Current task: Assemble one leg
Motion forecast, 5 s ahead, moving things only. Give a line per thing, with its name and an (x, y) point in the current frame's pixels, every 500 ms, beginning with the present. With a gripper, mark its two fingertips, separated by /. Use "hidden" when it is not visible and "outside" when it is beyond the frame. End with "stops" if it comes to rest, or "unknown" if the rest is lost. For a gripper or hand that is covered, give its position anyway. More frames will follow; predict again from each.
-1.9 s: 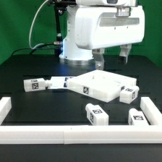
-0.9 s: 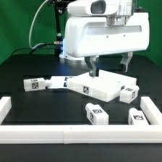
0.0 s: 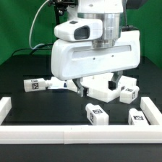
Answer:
white table leg with tags: (97, 116) (97, 116) (97, 116) (77, 112) (57, 109) (37, 105) (35, 105) (37, 105) stops
gripper: (85, 94)/(110, 89) (85, 96)/(110, 90) (82, 118)/(109, 114) (87, 123)/(103, 120) (66, 112)/(77, 110) (33, 109)/(45, 108) (28, 110)/(40, 109) (33, 101)/(59, 99) (79, 96)/(108, 96) (102, 101)/(131, 101) (109, 106)/(138, 106)

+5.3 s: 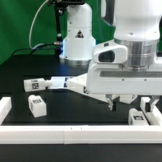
white table leg with tags: (138, 121) (138, 121) (133, 121) (109, 108) (83, 95) (74, 96) (49, 97) (49, 97) (50, 93) (53, 94) (53, 94)
gripper: (116, 110)/(145, 111) (117, 116)/(146, 116) (125, 116)/(138, 116) (104, 103)/(117, 103) (79, 89)/(90, 90) (67, 90)/(78, 89) (42, 92)/(52, 91) (42, 92)/(52, 91) (43, 89)/(52, 88) (46, 89)/(56, 89) (51, 79)/(73, 78)

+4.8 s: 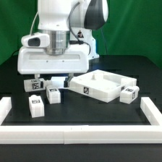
white table leg with tags: (129, 94) (129, 94) (129, 94) (129, 94) (129, 94) (129, 94) (129, 94) (129, 94) (137, 92) (154, 88) (149, 90)
gripper: (42, 88)/(62, 88) (79, 69)/(103, 69) (94, 72)/(118, 72) (111, 76)/(135, 77) (114, 79)/(138, 81) (122, 87)/(145, 89) (121, 90)/(145, 92) (122, 92)/(144, 94) (129, 91)/(139, 92) (150, 86)/(160, 87) (145, 87)/(155, 88)

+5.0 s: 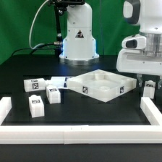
white square tabletop: (102, 85) (102, 85) (102, 85) (102, 85) (102, 85) (102, 85) (102, 85) (102, 85) (102, 85) (101, 84) (96, 78)
gripper: (145, 87)/(155, 88) (140, 84)/(158, 85) (105, 66)/(128, 64) (94, 69)/(118, 67) (87, 69)/(108, 67) (77, 77)/(97, 75) (76, 87)/(95, 83) (77, 88)/(95, 84) (78, 92)/(93, 87) (85, 90)/(87, 89) (75, 79)/(77, 79)

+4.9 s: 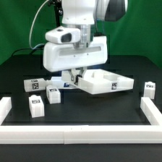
white square tabletop: (97, 81) (92, 68) (93, 69) (107, 88) (108, 91) (118, 109) (118, 110) (118, 114) stops
gripper: (77, 83)/(79, 83) (62, 67)/(64, 66) (64, 69)/(66, 69) (76, 80)/(78, 80) (77, 82)/(79, 83) (82, 101)/(84, 101) (82, 102)/(84, 103) (81, 110)/(83, 110) (77, 113)/(87, 114) (63, 96)/(89, 98) (60, 88)/(86, 88)

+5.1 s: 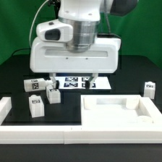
white table leg with tags: (53, 94) (53, 94) (53, 94) (53, 94) (53, 94) (53, 94) (53, 94) (57, 90) (73, 68) (77, 67) (109, 71)
gripper: (58, 88)/(84, 88) (35, 79)/(61, 79) (41, 81)/(66, 81) (42, 83)/(66, 83) (38, 82)/(63, 80) (42, 90)/(65, 89) (44, 94)/(66, 93) (50, 93)/(60, 92) (69, 62)/(80, 64) (71, 64)/(84, 65) (103, 64)/(117, 65)

